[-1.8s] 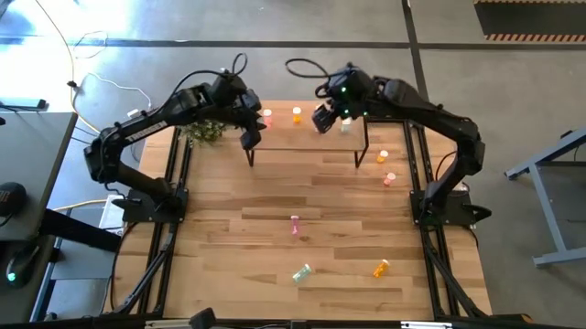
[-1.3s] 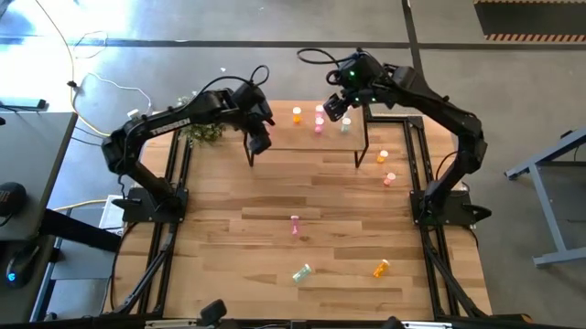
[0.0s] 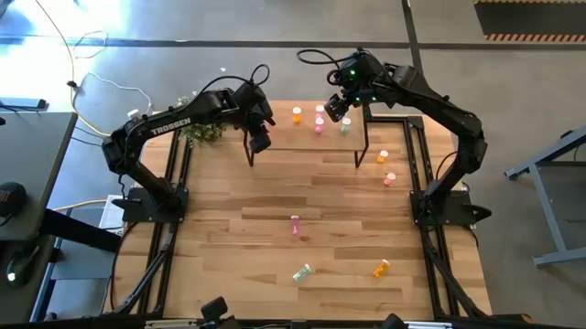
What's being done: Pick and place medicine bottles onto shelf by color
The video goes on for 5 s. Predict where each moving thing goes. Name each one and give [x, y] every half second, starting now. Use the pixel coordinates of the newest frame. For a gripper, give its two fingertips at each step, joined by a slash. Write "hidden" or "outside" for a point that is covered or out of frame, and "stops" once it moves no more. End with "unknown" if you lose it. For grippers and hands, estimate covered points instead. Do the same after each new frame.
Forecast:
robot's left gripper: [265, 126]/[267, 132] [266, 128]/[268, 134] [265, 128]/[268, 135] [262, 123]/[267, 134] [260, 124]/[265, 135] [259, 121]/[263, 132] [258, 117]/[262, 128] stops
robot's right gripper: [330, 102]/[341, 93] [330, 102]/[341, 93] [330, 102]/[341, 93] [330, 102]/[341, 93] [330, 102]/[341, 93] [351, 96]/[363, 87] [382, 107]/[396, 101] [390, 131]/[403, 131] [385, 149]/[396, 149] stops

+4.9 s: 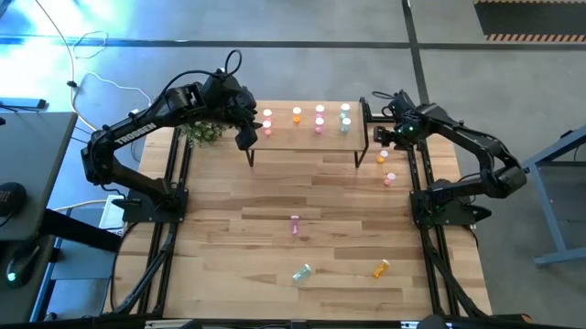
orange medicine bottle: [382, 157] [382, 157] [383, 157] [384, 157] [385, 150] hidden [359, 63] [334, 81] [312, 104] [302, 122] [299, 130]
robot's left gripper: [257, 114]/[261, 125] [257, 114]/[261, 125] [257, 114]/[261, 125] [257, 114]/[261, 125] [257, 114]/[261, 125] [257, 114]/[261, 125] [257, 117]/[262, 128] [257, 119]/[261, 130] [257, 121]/[260, 132] [273, 120]/[275, 132] [290, 125]/[291, 137]
robot's right gripper: [382, 147]/[393, 149] [381, 152]/[392, 154] [380, 154]/[391, 156] [380, 156]/[387, 158] [383, 155]/[389, 156] [386, 115]/[392, 116] [373, 69]/[379, 69] [333, 80]/[338, 76] [308, 115]/[311, 110] [304, 126]/[306, 120] [303, 134]/[303, 128]

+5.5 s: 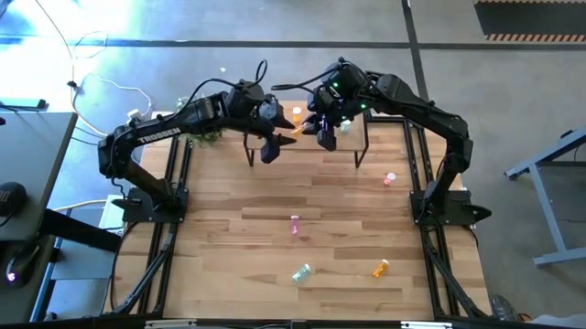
orange medicine bottle: [299, 130] [301, 132] [301, 129] [301, 127] [301, 124] [299, 120] hidden [301, 118] hidden [302, 126] [299, 127]
robot's left gripper: [294, 128]/[295, 140] [294, 124]/[295, 135] [295, 129]/[295, 131] [296, 128]/[296, 129] [293, 124]/[293, 126] [280, 119]/[281, 120] [270, 117]/[270, 118] stops
robot's right gripper: [303, 133]/[304, 126] [305, 134]/[305, 128] [304, 133]/[305, 127] [299, 128]/[300, 122] [297, 123]/[299, 117] [297, 119]/[300, 114] [294, 125]/[298, 121] [300, 128]/[304, 123] [302, 125]/[305, 121] [295, 125]/[298, 121] [293, 128]/[296, 123]

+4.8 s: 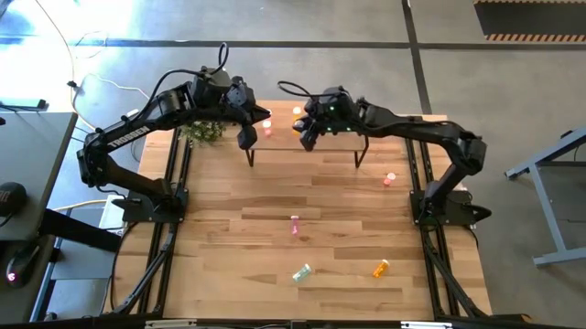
robot's right gripper: [293, 127]/[296, 122] [294, 129]/[297, 124] [295, 127]/[298, 123] [292, 130]/[295, 125] [292, 130]/[295, 125] [292, 130]/[296, 124] [292, 126]/[296, 119] [295, 118]/[301, 111] [320, 124]/[327, 118] [346, 152]/[354, 151] [357, 180]/[366, 180]

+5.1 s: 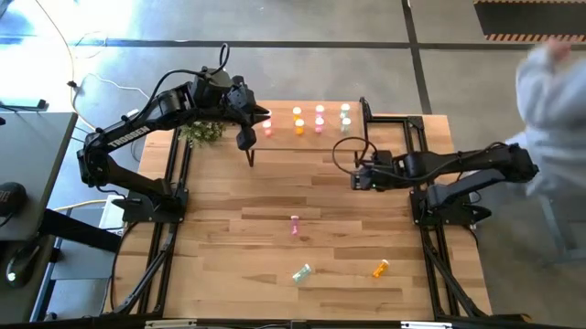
salmon pink medicine bottle: hidden hidden hidden [389, 179] [389, 179] [389, 179] [390, 180] [391, 180] [390, 181] [382, 190] [365, 187]
robot's left gripper: [269, 113]/[270, 117] [267, 109]/[270, 117] [267, 108]/[270, 116] [267, 108]/[270, 116] [267, 108]/[270, 116] [267, 108]/[270, 116] [267, 108]/[270, 116] [267, 108]/[270, 116] [267, 108]/[270, 116] [265, 109]/[270, 124] [272, 139]/[273, 153]
robot's right gripper: [360, 181]/[369, 181] [378, 182]/[386, 178] [396, 178]/[405, 172] [402, 164]/[413, 162] [397, 158]/[408, 160] [393, 172]/[403, 175] [386, 175]/[395, 178] [387, 178]/[397, 180] [389, 179]/[395, 180] [381, 190]/[387, 191] [366, 186]/[371, 186]

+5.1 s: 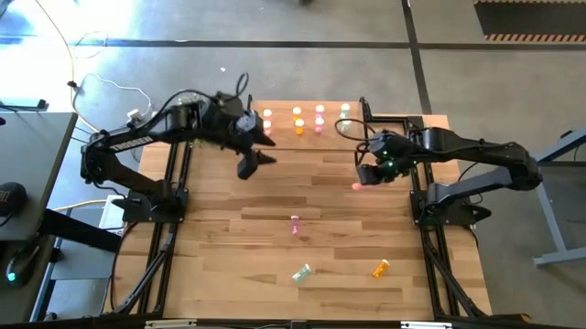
salmon pink medicine bottle: [362, 186] [338, 184] [331, 205] [331, 206] [332, 207] [329, 206] [310, 189] [281, 170] [263, 159] stops
robot's left gripper: [276, 147]/[277, 162] [307, 183]/[307, 198] [327, 205]/[328, 220] [332, 212]/[332, 221] [332, 214]/[332, 219] [329, 213]/[329, 219] [311, 190]/[310, 197] [286, 174]/[286, 181] [272, 161]/[273, 167] stops
robot's right gripper: [362, 184]/[367, 183] [343, 183]/[346, 180] [336, 204]/[338, 200] [337, 205]/[338, 202] [337, 206]/[338, 202] [325, 191]/[327, 184] [318, 148]/[317, 141] [311, 147]/[309, 138] [280, 160]/[280, 148] [266, 160]/[268, 147] [264, 160]/[267, 147]

